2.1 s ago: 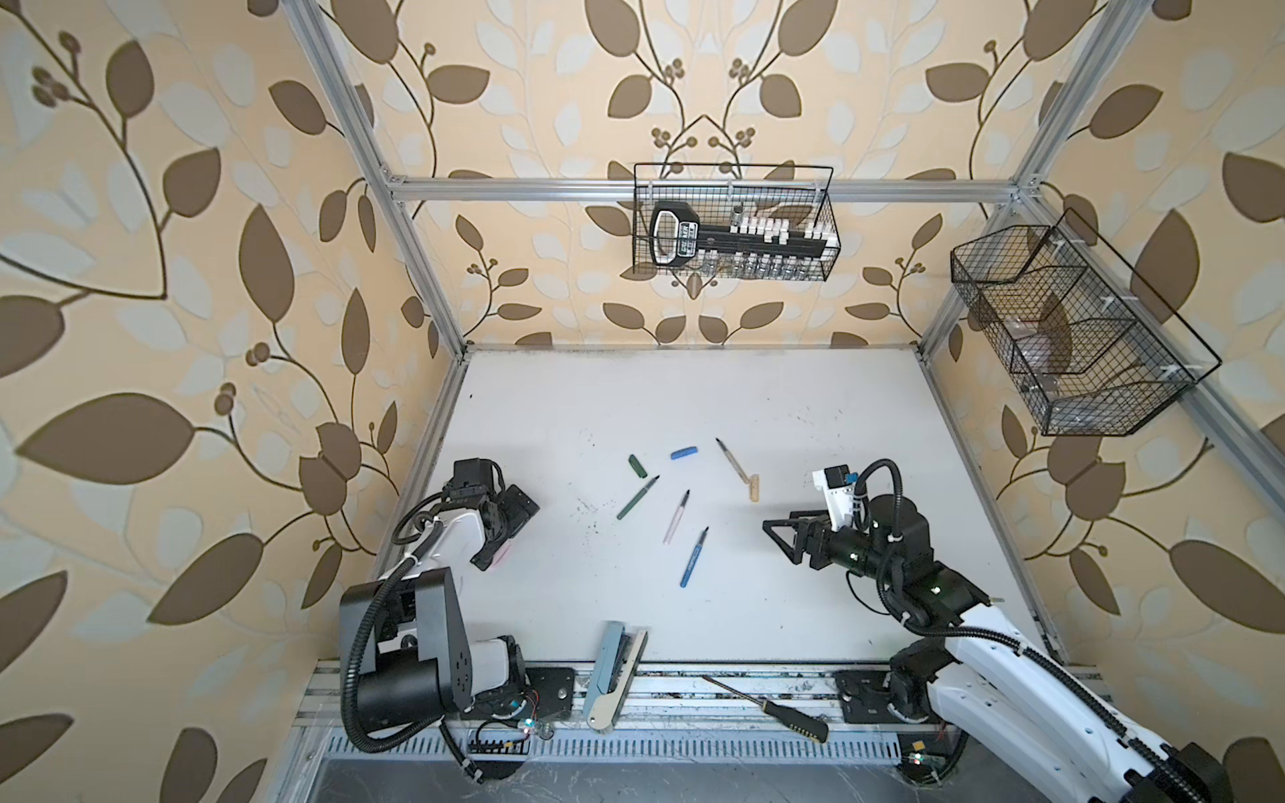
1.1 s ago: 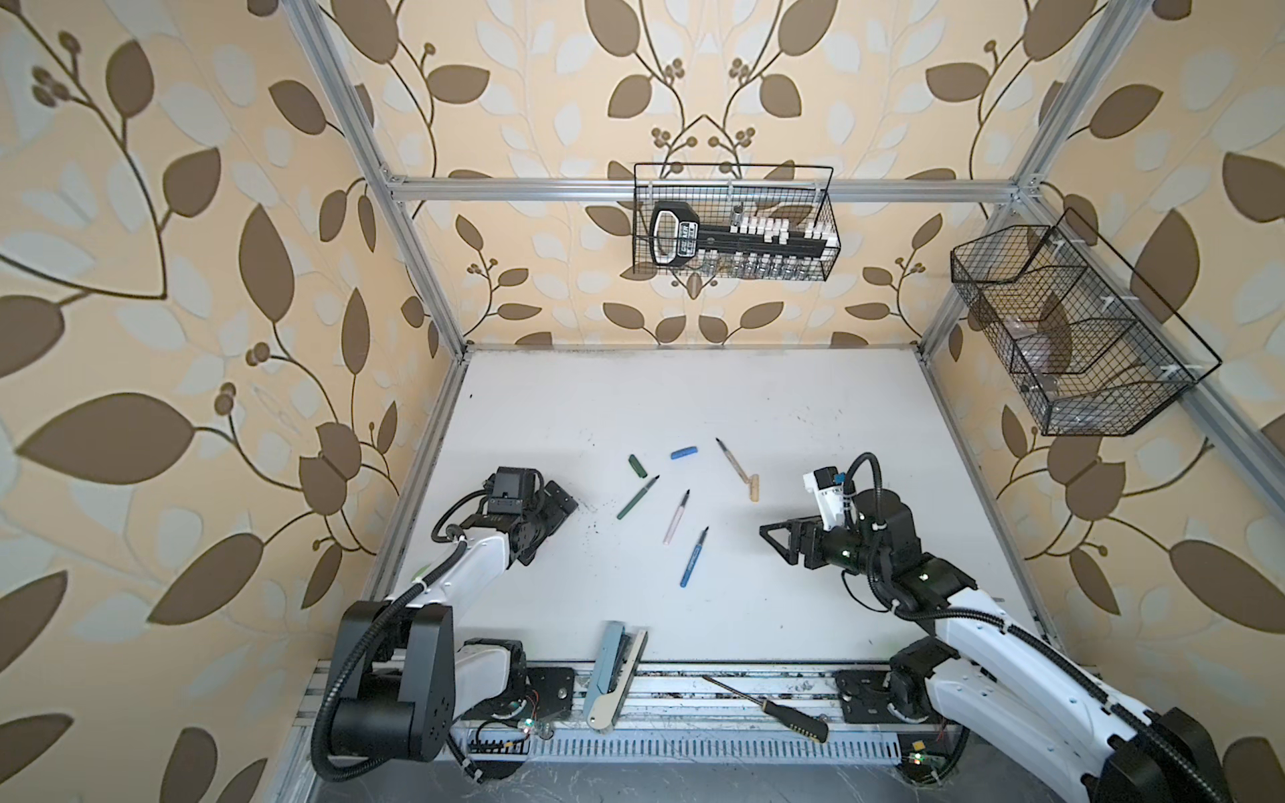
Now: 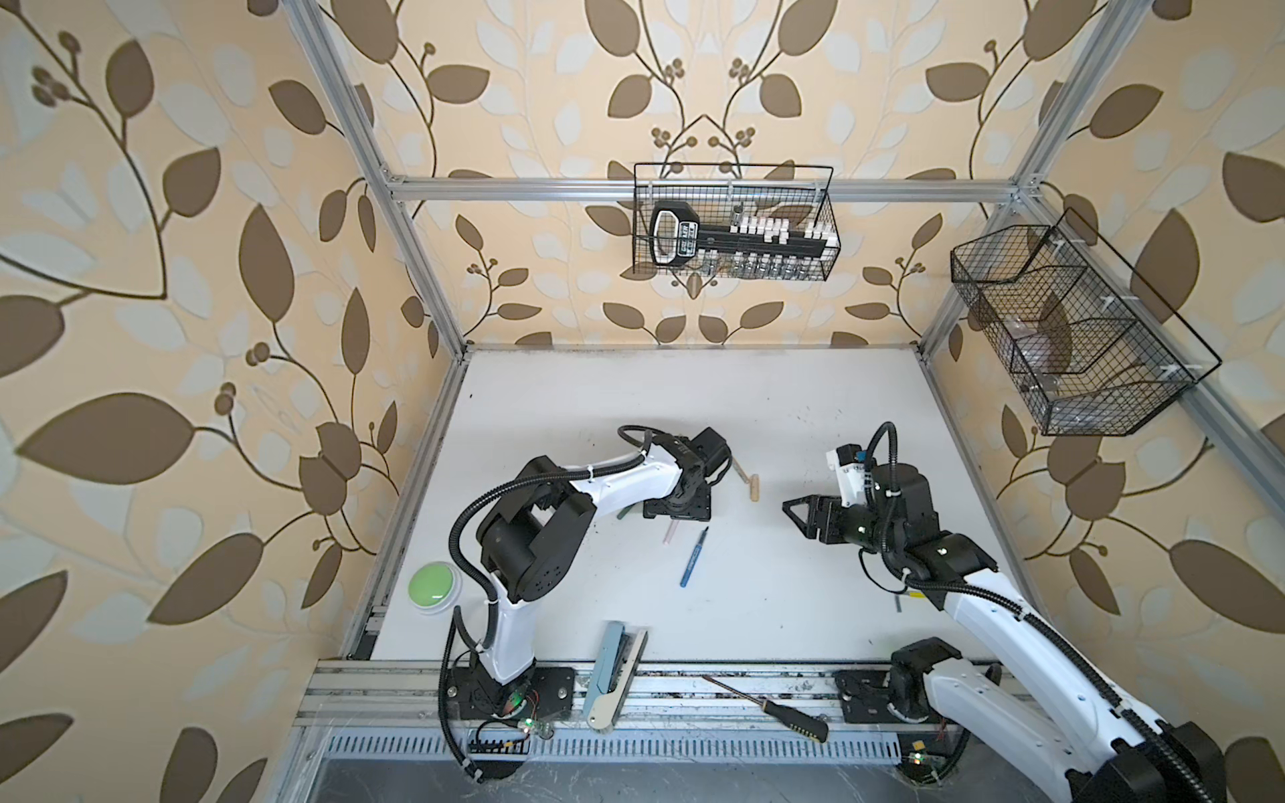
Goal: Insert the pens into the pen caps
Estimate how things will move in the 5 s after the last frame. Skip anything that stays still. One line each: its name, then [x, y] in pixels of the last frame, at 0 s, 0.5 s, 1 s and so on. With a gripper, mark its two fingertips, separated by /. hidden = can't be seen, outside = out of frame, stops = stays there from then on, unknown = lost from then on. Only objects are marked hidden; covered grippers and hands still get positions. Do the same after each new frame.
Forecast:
pink pen: [677, 516] [677, 516] [677, 516] [681, 518] hidden hidden hidden hidden hidden hidden [680, 478]
robot's left gripper: [658, 510]/[695, 512] [670, 517]/[691, 519] [669, 516]/[693, 517] [677, 508]/[693, 510] [665, 525]/[670, 525] [669, 529]/[672, 529] [676, 523]/[679, 524] [681, 523]/[684, 524] [684, 517]/[688, 518] [677, 512]/[702, 514] [685, 513]/[699, 513]
robot's right gripper: [784, 506]/[811, 507] [786, 509]/[812, 509] [781, 513]/[807, 514] [778, 515]/[804, 516] [765, 522]/[791, 521] [735, 515]/[760, 515] [702, 496]/[723, 499] [684, 494]/[700, 498] [682, 492]/[684, 493] [690, 486]/[691, 487] [687, 482]/[689, 482]

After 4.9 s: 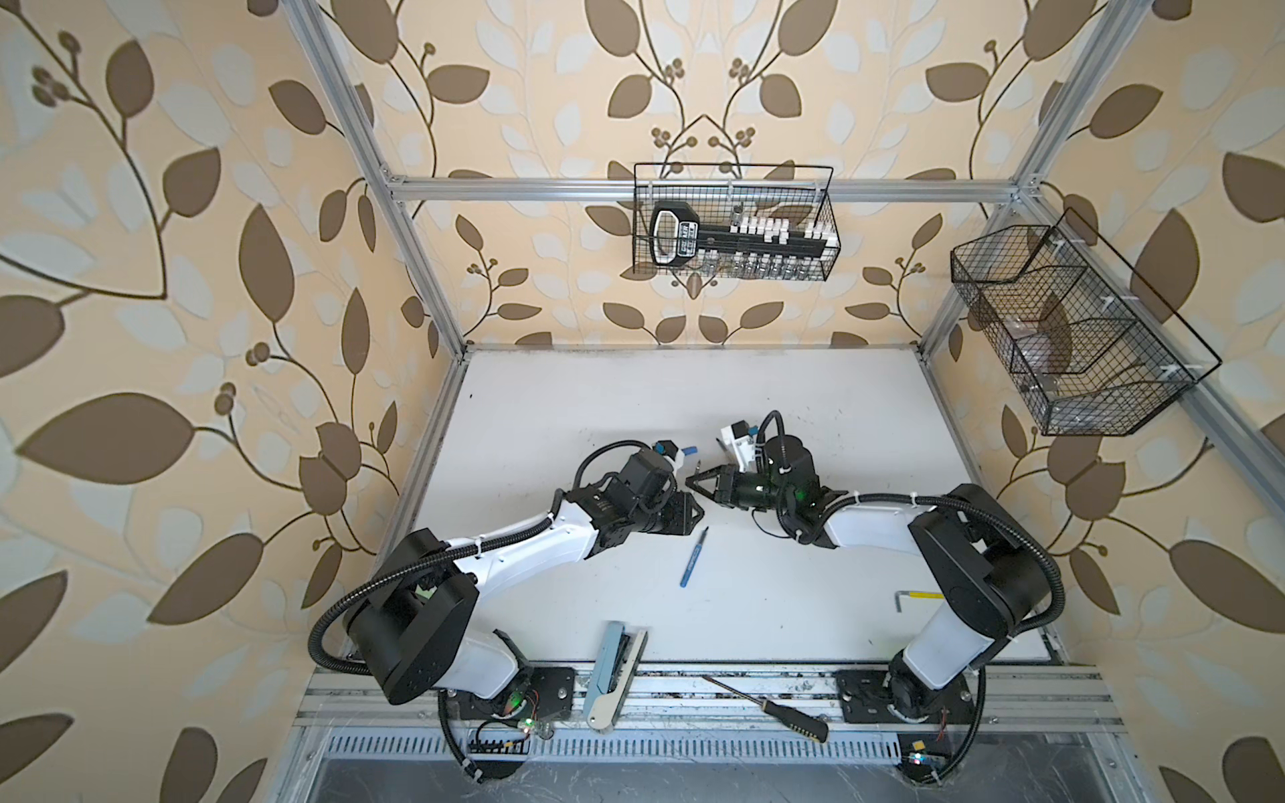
pink pen: [681, 478] [679, 478] [679, 480] [598, 462] [532, 443] [497, 447] [495, 448] [517, 449] [561, 447] [579, 444] [578, 446]
pink pen cap: hidden hidden hidden hidden [544, 528] hidden hidden hidden [675, 532] [676, 533] hidden
robot's left gripper: [685, 513]/[702, 514] [681, 514]/[698, 515] [688, 514]/[693, 515] [608, 494]/[613, 493] [535, 471]/[540, 469] [507, 484]/[513, 482] [510, 484]/[516, 482] [526, 488]/[532, 487] [580, 485]/[585, 484] stops
robot's right gripper: [688, 482]/[689, 482] [687, 480]/[688, 480] [683, 481]/[684, 482] [672, 453]/[684, 451] [569, 522]/[589, 508] [534, 531]/[554, 514] [543, 528]/[552, 520] [610, 539]/[616, 533] [673, 528]/[692, 521] [655, 515]/[674, 507] [646, 544]/[663, 536]

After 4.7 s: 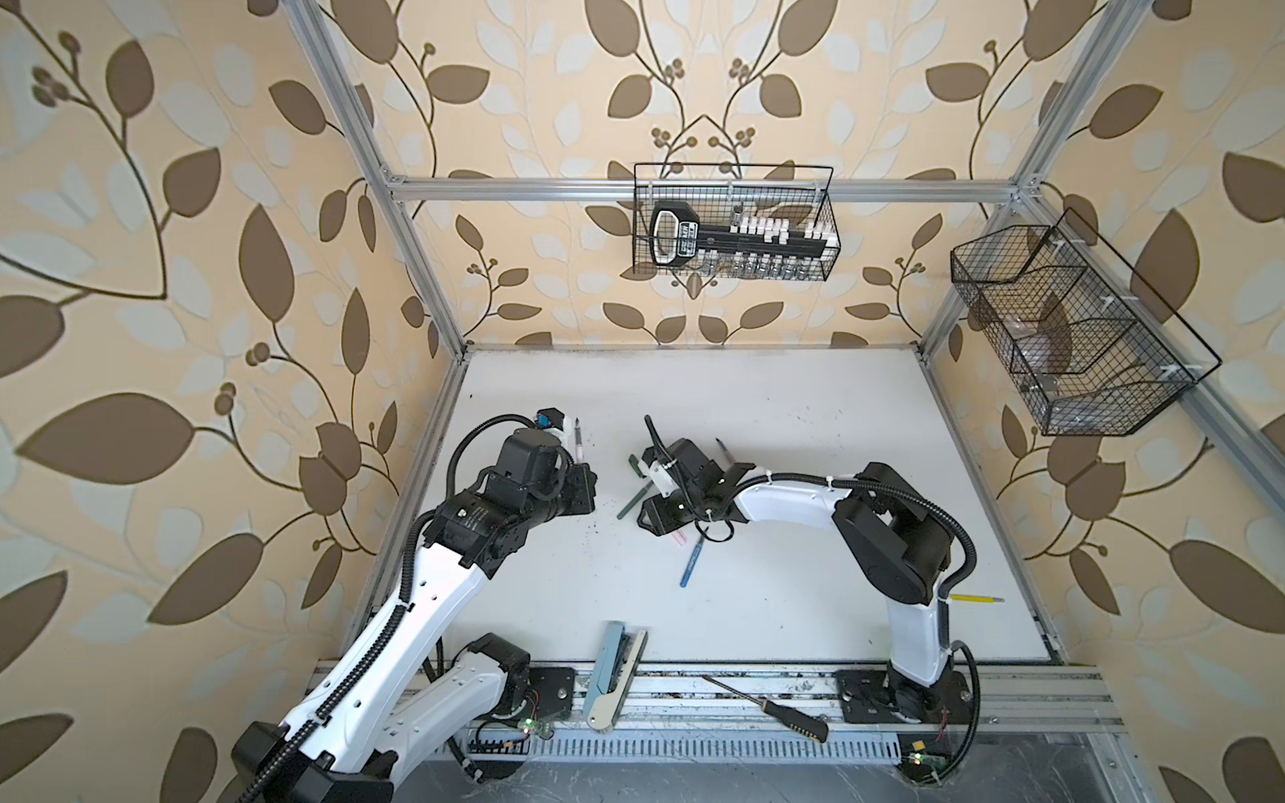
pink pen: [578, 444] [578, 448] [578, 451] [584, 457] [595, 466] [606, 475] [620, 485] [650, 504] [685, 494] [679, 489] [673, 490]
pink pen cap: [677, 534] hidden hidden hidden hidden [669, 522] hidden hidden [707, 502] [708, 506] hidden
robot's left gripper: [588, 479]/[593, 479] [587, 486]/[592, 486] [586, 486]/[591, 485] [587, 488]/[592, 488] [608, 496]/[612, 496] [614, 502]/[618, 503] [625, 509]/[629, 510] [653, 529]/[657, 531] [683, 523]/[688, 525] [678, 515]/[683, 518] [673, 518]/[678, 521]
robot's right gripper: [640, 522]/[658, 513] [660, 553]/[678, 544] [664, 538]/[685, 531] [652, 527]/[671, 521] [660, 514]/[672, 511] [661, 519]/[669, 517] [661, 518]/[668, 516] [695, 496]/[701, 495] [714, 459]/[718, 460] [715, 469]/[731, 470] [708, 514]/[725, 515]

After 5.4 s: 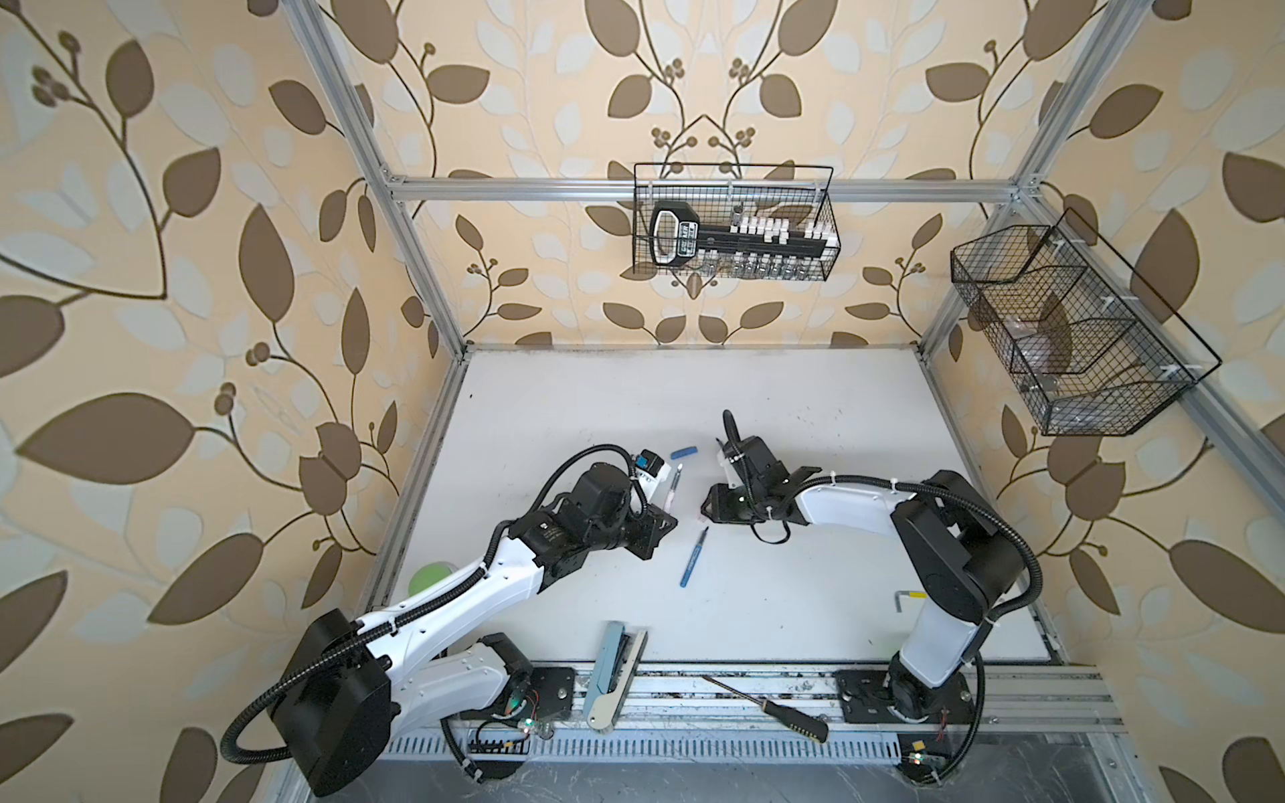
pink pen: [669, 492] [669, 493] [670, 495] [673, 496] [682, 497] [690, 495] [695, 490] [697, 490] stops
pink pen cap: hidden hidden hidden hidden [717, 469] [713, 446] stops
robot's left gripper: [670, 520]/[675, 523] [669, 522]/[673, 525] [668, 525]/[672, 528] [670, 527]/[675, 529] [679, 529]/[683, 531] [690, 524]/[694, 526] [693, 519]/[696, 522] stops
robot's right gripper: [703, 510]/[720, 511] [697, 504]/[709, 504] [702, 506]/[709, 506] [705, 507]/[711, 507] [723, 462]/[726, 462] [711, 429]/[713, 430] [704, 439]/[706, 439] stops

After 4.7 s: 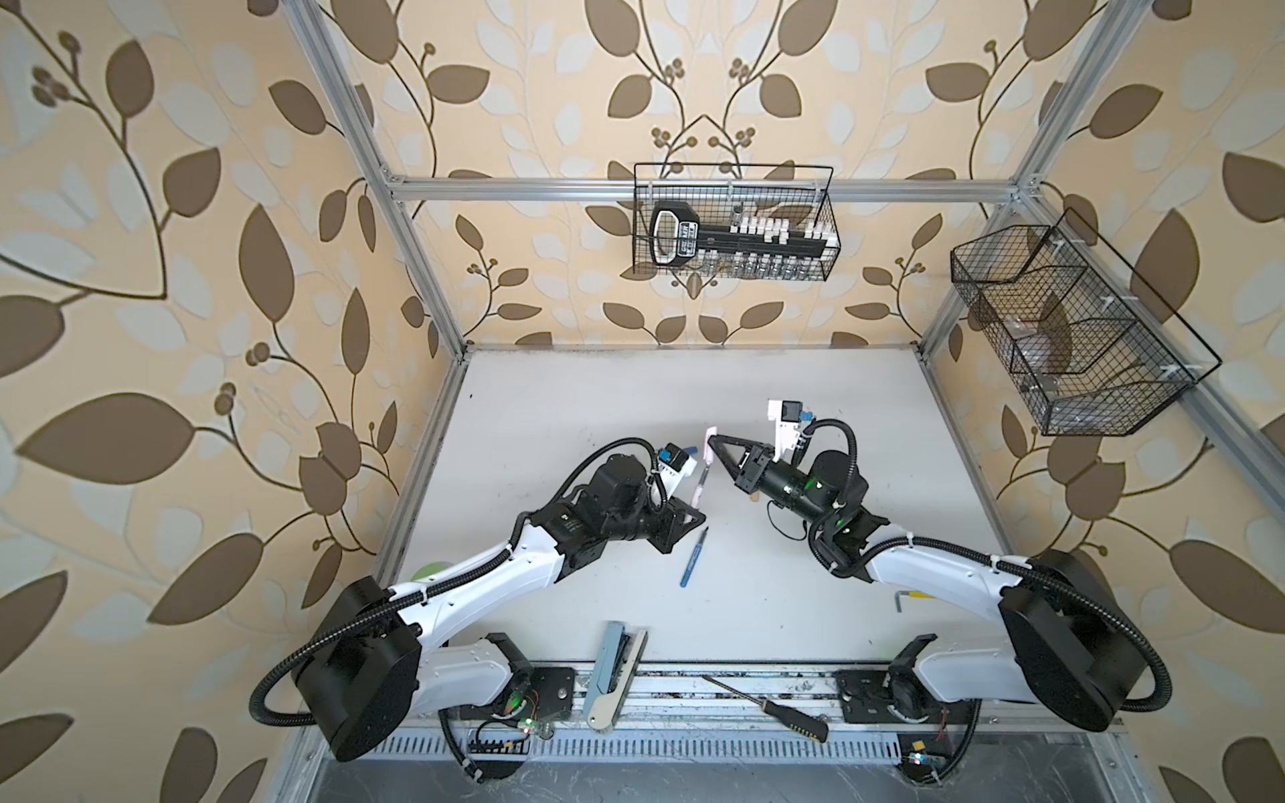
pink pen: [701, 486] [703, 480] [705, 473] [708, 469] [709, 470] [719, 463] [727, 454] [737, 472] [791, 500] [816, 506] [819, 504]
pink pen cap: [709, 446] [711, 448] [713, 443] [715, 441] [716, 442] [729, 436] [737, 428] [749, 438] [791, 475] [806, 485] [807, 484]
robot's left gripper: [699, 516]/[703, 519] [699, 512]/[703, 515] [709, 494]/[713, 497] [712, 491]/[715, 494] [712, 494]/[715, 496] [721, 481]/[725, 484] [729, 465]/[732, 468] [730, 436]/[744, 449] [677, 481]/[707, 496] [675, 530]/[707, 546] [667, 529]/[701, 543]
robot's right gripper: [711, 439]/[713, 439] [712, 443]/[714, 443] [708, 449]/[713, 447] [717, 438]/[727, 433] [708, 437]/[714, 435] [719, 431]/[721, 431] [728, 423]/[731, 423] [743, 428]/[746, 428] [793, 444]/[797, 444] [802, 478]/[810, 478] [799, 455]/[822, 455]

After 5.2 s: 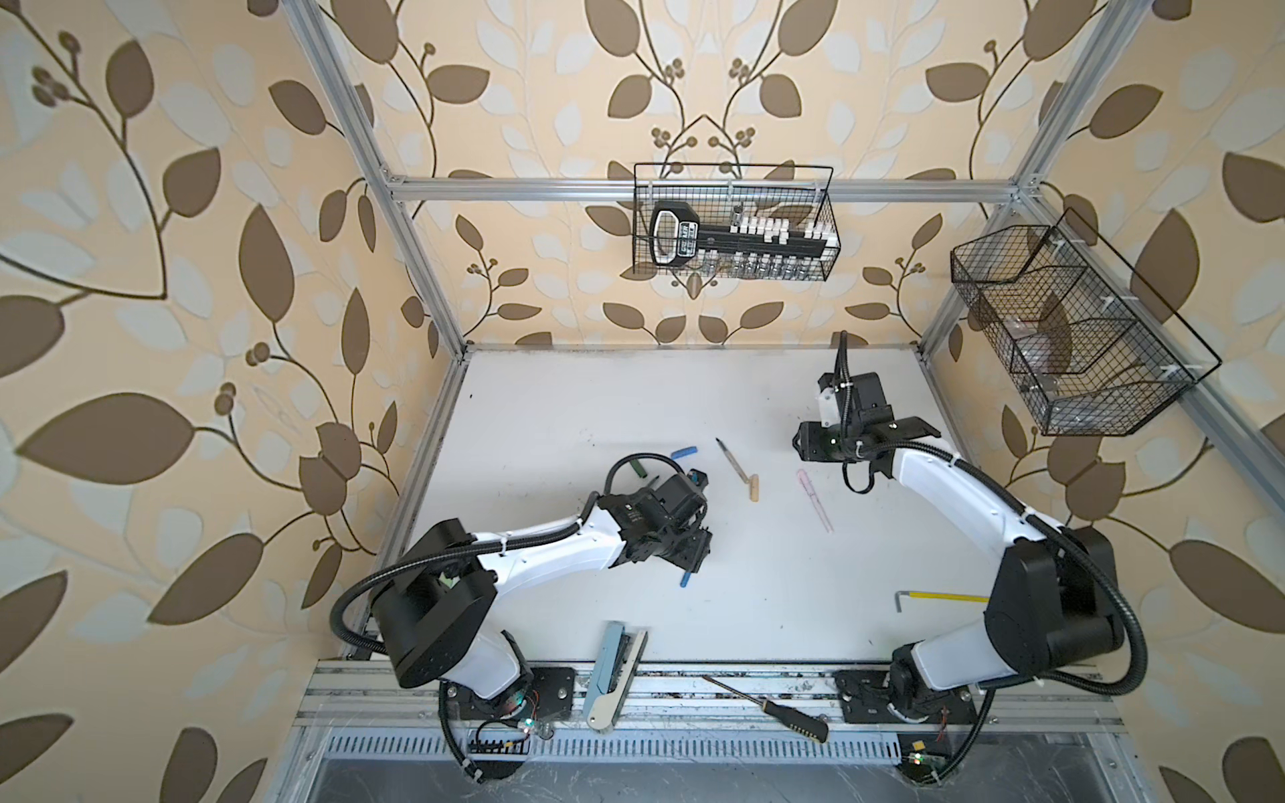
blue pen: [695, 556] hidden hidden hidden hidden [713, 526] [707, 526] [703, 523] [679, 516] [640, 510] [636, 512]
robot's left gripper: [677, 538]/[706, 552] [680, 567]/[703, 579] [690, 569]/[693, 571] [700, 557]/[703, 559] [702, 554]/[705, 555] [679, 535]/[703, 542] [703, 539]/[721, 544] [704, 541]/[710, 543] [672, 536]/[676, 537] [638, 536]/[642, 536] [634, 538]/[638, 539]
robot's right gripper: [795, 442]/[819, 443] [789, 480]/[812, 481] [764, 501]/[785, 504] [722, 524]/[740, 529] [705, 523]/[714, 526] [713, 507]/[715, 507] [702, 512]/[703, 513] [702, 508]/[704, 509] [690, 447]/[704, 448] [659, 425]/[679, 424] [657, 440]/[675, 437]

